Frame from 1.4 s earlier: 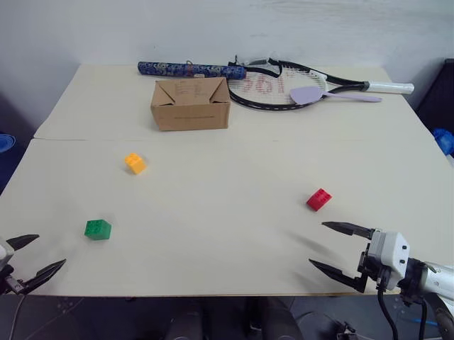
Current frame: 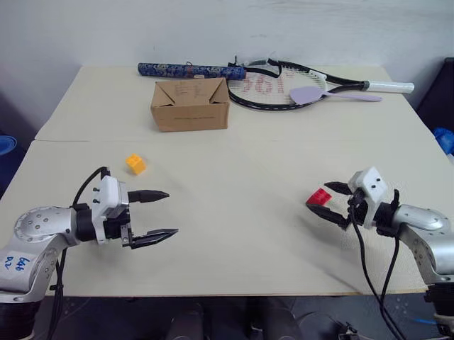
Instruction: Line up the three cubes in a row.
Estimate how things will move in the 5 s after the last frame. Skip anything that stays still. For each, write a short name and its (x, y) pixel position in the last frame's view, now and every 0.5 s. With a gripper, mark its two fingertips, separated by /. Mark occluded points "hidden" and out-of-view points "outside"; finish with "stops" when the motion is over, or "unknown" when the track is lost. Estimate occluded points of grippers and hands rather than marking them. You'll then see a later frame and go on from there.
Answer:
red cube brick: (319, 199) (300, 205) (278, 212) (264, 217) (264, 217) (264, 217) (270, 218) stops
green cube brick: hidden hidden hidden hidden (90, 236) (90, 236) (94, 230) (111, 215) (180, 216) (222, 218) (223, 219)
yellow cube brick: (135, 164) (132, 165) (128, 166) (126, 167) (126, 167) (126, 167) (132, 165) stops
left gripper: (170, 195)/(179, 230) (165, 197)/(175, 231) (157, 198)/(168, 231) (113, 206)/(130, 237) (9, 239)/(42, 257) (56, 237)/(92, 240) (82, 234)/(102, 233) (98, 217)/(113, 222) (171, 213)/(178, 224) (201, 208)/(205, 223) (134, 205)/(150, 223)
right gripper: (323, 184)/(306, 204) (307, 194)/(295, 214) (282, 203)/(277, 224) (272, 203)/(273, 230) (302, 190)/(298, 227) (287, 195)/(284, 237) (279, 189)/(277, 232) (284, 205)/(284, 247) (305, 211)/(300, 252) (318, 214)/(309, 255) (313, 209)/(304, 248)

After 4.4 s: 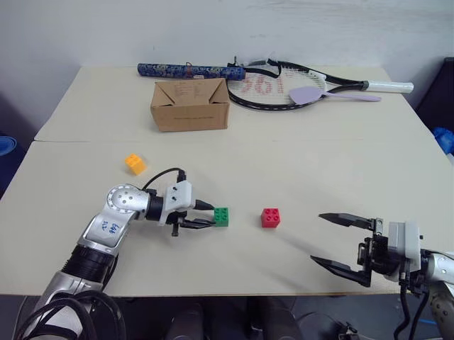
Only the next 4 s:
yellow cube brick: (135, 164) (135, 164) (135, 164) (132, 164) (129, 165) (127, 166) (152, 194) (169, 223) (170, 217)
left gripper: (215, 208)/(216, 223) (147, 206)/(161, 223) (79, 203)/(106, 223) (75, 202)/(100, 217) (103, 179)/(122, 192) (124, 161)/(138, 171) (151, 185)/(158, 203) (173, 215)/(172, 234) (175, 208)/(177, 226)
right gripper: (319, 215)/(310, 256) (314, 210)/(305, 250) (309, 204)/(299, 244) (310, 202)/(296, 239) (311, 203)/(294, 238) (312, 203)/(293, 237) (314, 205)/(299, 241) (314, 216)/(302, 254) (309, 212)/(298, 249)

